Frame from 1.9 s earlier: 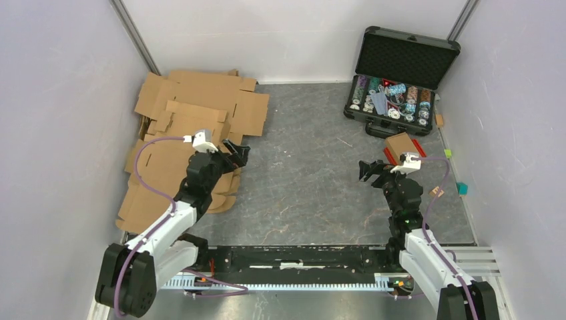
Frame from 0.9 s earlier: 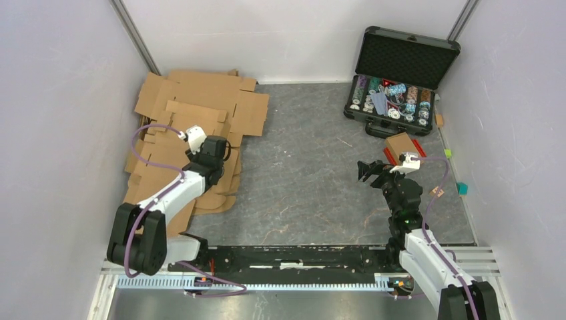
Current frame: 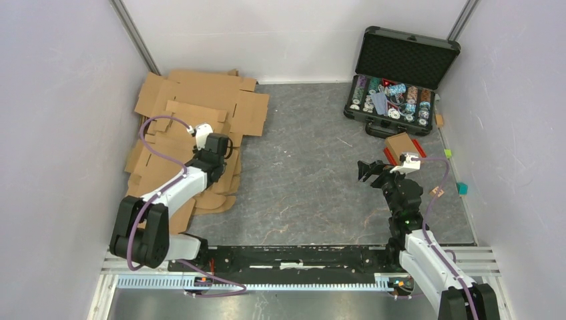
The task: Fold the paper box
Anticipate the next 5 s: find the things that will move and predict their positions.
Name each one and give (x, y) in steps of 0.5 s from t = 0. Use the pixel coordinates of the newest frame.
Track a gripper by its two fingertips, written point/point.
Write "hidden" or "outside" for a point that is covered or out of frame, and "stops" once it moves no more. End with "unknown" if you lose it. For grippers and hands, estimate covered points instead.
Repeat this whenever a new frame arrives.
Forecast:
brown cardboard box blank: hidden hidden hidden hidden hidden hidden hidden hidden (264, 174) (283, 185) (302, 196)
large flat cardboard sheet: (170, 184) (170, 183) (172, 183) (173, 178) (186, 172) (210, 176) (221, 179) (226, 181) (228, 181) stops
robot's left gripper: (207, 162)/(212, 160) (211, 161)/(211, 161) (207, 148)/(207, 148) (201, 137)/(201, 137) (221, 118)/(221, 118) (251, 137)/(251, 137) (252, 138)/(252, 138) (244, 119)/(244, 119) (323, 147)/(323, 147) (320, 167)/(339, 173) (235, 147)/(255, 143)
robot's right gripper: (359, 161)/(380, 163) (360, 161)/(380, 163) (358, 161)/(379, 162) (358, 160)/(378, 162) (331, 168)/(347, 161) (277, 161)/(288, 148) (261, 159)/(275, 150) (277, 164)/(292, 152) (337, 143)/(360, 141) (354, 153)/(380, 153) (329, 177)/(351, 169)

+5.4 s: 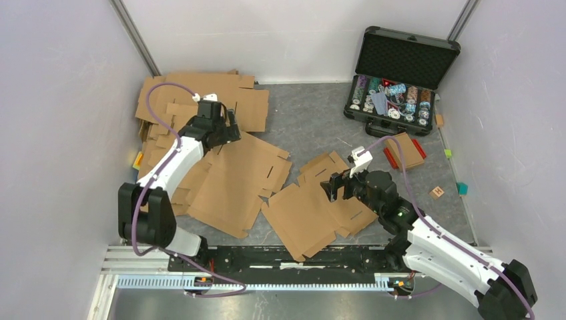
large flat cardboard sheet: (233, 183) (233, 174) (234, 165) (227, 148) (215, 125) (202, 114) (195, 121) (190, 124) stops
robot's left gripper: (212, 141)/(234, 135) (201, 141)/(222, 135) (208, 139)/(208, 139) (183, 134)/(183, 134) (165, 141)/(165, 141) (144, 126)/(144, 124) (176, 129)/(186, 109) (271, 142)/(289, 141) (306, 163)/(315, 166) (312, 169)/(312, 169) (300, 165)/(300, 165)
robot's right gripper: (321, 182)/(342, 172) (323, 182)/(344, 170) (324, 183)/(344, 171) (323, 184)/(343, 172) (323, 185)/(343, 172) (323, 184)/(343, 172) (330, 188)/(352, 180) (353, 199)/(378, 202) (360, 204)/(385, 209) (355, 203)/(380, 208) (350, 197)/(373, 200)

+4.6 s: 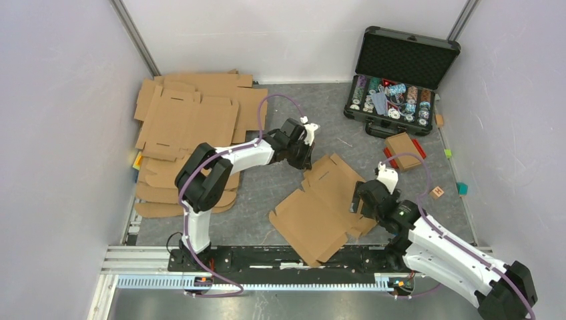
brown cardboard box blank: (325, 209) (319, 196) (315, 193) (318, 194) (317, 186) (319, 189) (322, 190) (325, 190) (325, 192) (324, 193) (319, 197)
robot's left gripper: (311, 168)/(311, 168) (295, 161)/(295, 161) (281, 157)/(295, 162) (294, 166)/(294, 166) (288, 158)/(288, 158) (294, 159)/(294, 159) stops
robot's right gripper: (354, 203)/(378, 208) (346, 194)/(369, 195) (341, 187)/(364, 185) (341, 186)/(364, 184) (345, 184)/(368, 183) (335, 172)/(356, 164) (331, 162)/(352, 153) (327, 150)/(347, 138) (325, 153)/(342, 142) (331, 154)/(341, 148) (332, 158)/(338, 154)

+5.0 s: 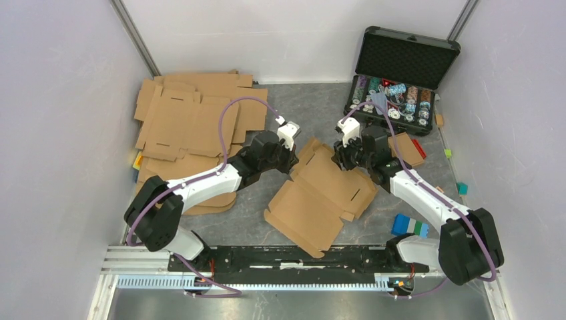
brown cardboard box blank: (319, 197) (315, 199) (308, 196) (309, 184) (310, 180) (311, 178) (314, 175) (314, 174) (312, 175) (310, 173) (307, 170)
robot's left gripper: (298, 160)/(298, 160) (297, 160)/(297, 160) (287, 155)/(300, 161) (262, 147)/(283, 150) (249, 176)/(269, 175) (260, 188)/(271, 187) (271, 179)/(271, 179) (279, 173)/(280, 173) (276, 183)/(286, 182) (285, 179)/(285, 179) (283, 171)/(284, 171)
robot's right gripper: (332, 158)/(338, 154) (333, 161)/(339, 157) (339, 159)/(339, 159) (349, 163)/(349, 163) (352, 161)/(352, 161) (352, 160)/(352, 160) (353, 159)/(353, 159) (350, 160)/(350, 160) (350, 160)/(350, 160) (349, 159)/(349, 159) (347, 156)/(347, 156)

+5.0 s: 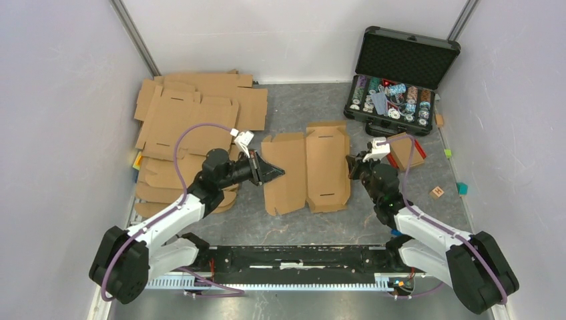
brown cardboard box blank: (307, 170) (310, 175) (309, 174) (311, 176) (313, 178) (315, 177) (319, 177) (319, 175) (318, 148) (318, 133) (319, 133)
robot's left gripper: (283, 171)/(284, 171) (287, 180)/(288, 181) (287, 188)/(288, 189) (293, 193)/(295, 195) (296, 193)/(297, 195) (296, 191)/(297, 192) (289, 193)/(290, 194) (285, 193)/(286, 193) (281, 182)/(289, 188) (263, 163)/(284, 172) (266, 129)/(283, 136)
robot's right gripper: (347, 155)/(347, 155) (348, 166)/(348, 166) (344, 158)/(344, 158) (338, 161)/(340, 161) (339, 168)/(343, 167) (330, 180)/(342, 174) (332, 184)/(351, 175) (336, 170)/(353, 165) (342, 155)/(343, 155) (345, 150)/(346, 150) (347, 154)/(348, 154)

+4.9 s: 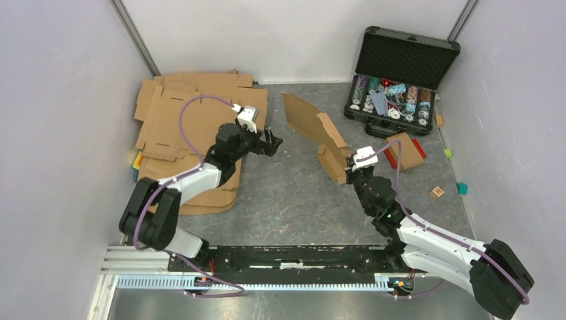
brown cardboard box blank: (319, 133) (319, 133) (319, 134) (314, 136) (305, 141) (304, 152) (310, 163) (314, 166) (315, 166) stops
robot's left gripper: (264, 133)/(282, 140) (277, 102)/(288, 112) (293, 93)/(296, 102) (291, 112)/(291, 112) (278, 128)/(278, 128) (275, 146)/(275, 146) (280, 163)/(280, 163) (279, 169)/(279, 169) (281, 170)/(281, 170) (287, 171)/(287, 171) (286, 171)/(286, 171)
robot's right gripper: (347, 154)/(347, 153) (346, 155)/(347, 155) (345, 154)/(346, 153) (344, 150)/(344, 150) (336, 141)/(336, 141) (334, 147)/(337, 145) (338, 171)/(353, 165) (342, 181)/(360, 176) (348, 182)/(352, 181) (336, 180)/(352, 177) (337, 189)/(354, 184)

